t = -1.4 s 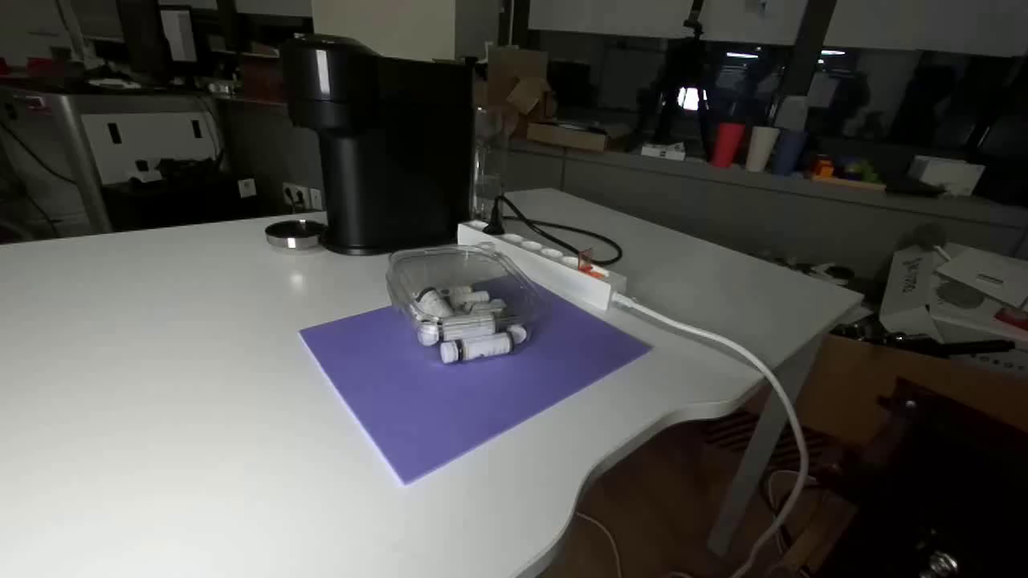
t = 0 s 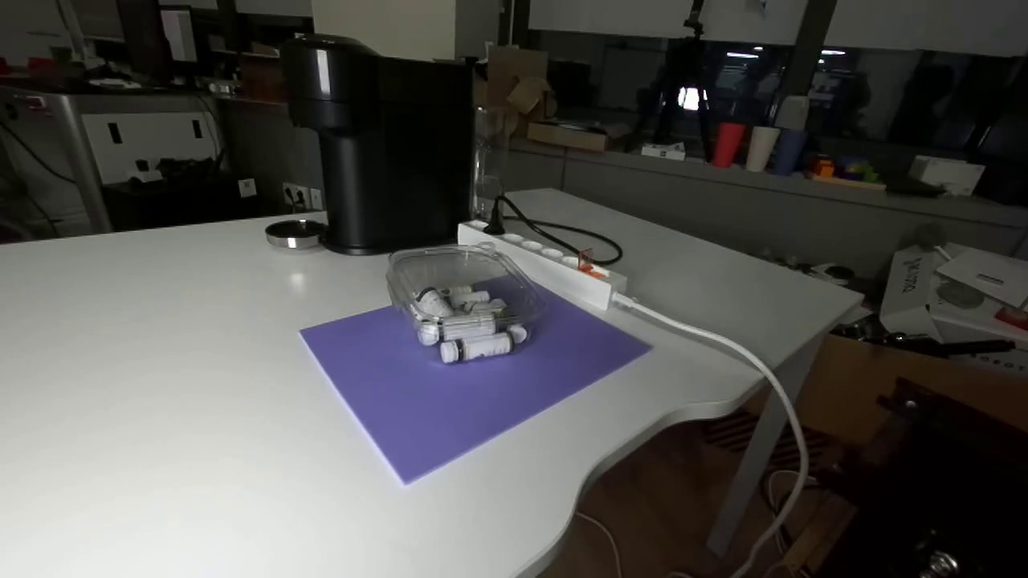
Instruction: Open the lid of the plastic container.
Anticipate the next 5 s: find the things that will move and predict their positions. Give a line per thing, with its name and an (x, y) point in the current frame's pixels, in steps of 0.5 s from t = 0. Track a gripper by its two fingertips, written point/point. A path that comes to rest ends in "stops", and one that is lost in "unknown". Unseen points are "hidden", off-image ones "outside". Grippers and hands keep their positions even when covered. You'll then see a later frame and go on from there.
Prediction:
gripper: outside outside (597, 8)/outside (592, 45)/(518, 26) (598, 133)/(544, 135) (552, 146)/(509, 151) (554, 158)/(515, 166) (554, 195)/(526, 210) (516, 208)/(493, 224) (489, 223)/(463, 235) (489, 236)/(463, 247)

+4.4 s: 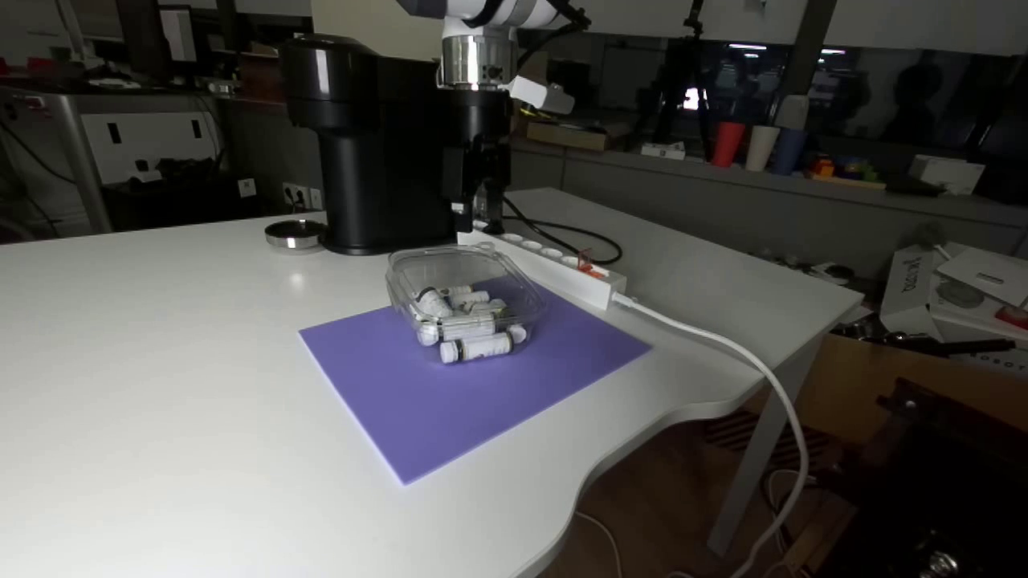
clear plastic container lid: (463, 283) (463, 283) (463, 283) (463, 283) (463, 283) (460, 279) (456, 275) (442, 263) (416, 241) (366, 285) (312, 339)
gripper: (493, 219)/(466, 232) (488, 235)/(462, 246) (491, 242)/(466, 253) (495, 240)/(469, 251) (497, 246)/(472, 256) (485, 244)/(459, 253) (481, 251)/(450, 247) (472, 243)/(439, 232) (427, 210)/(389, 195) (359, 200)/(315, 185) (286, 188)/(242, 189)

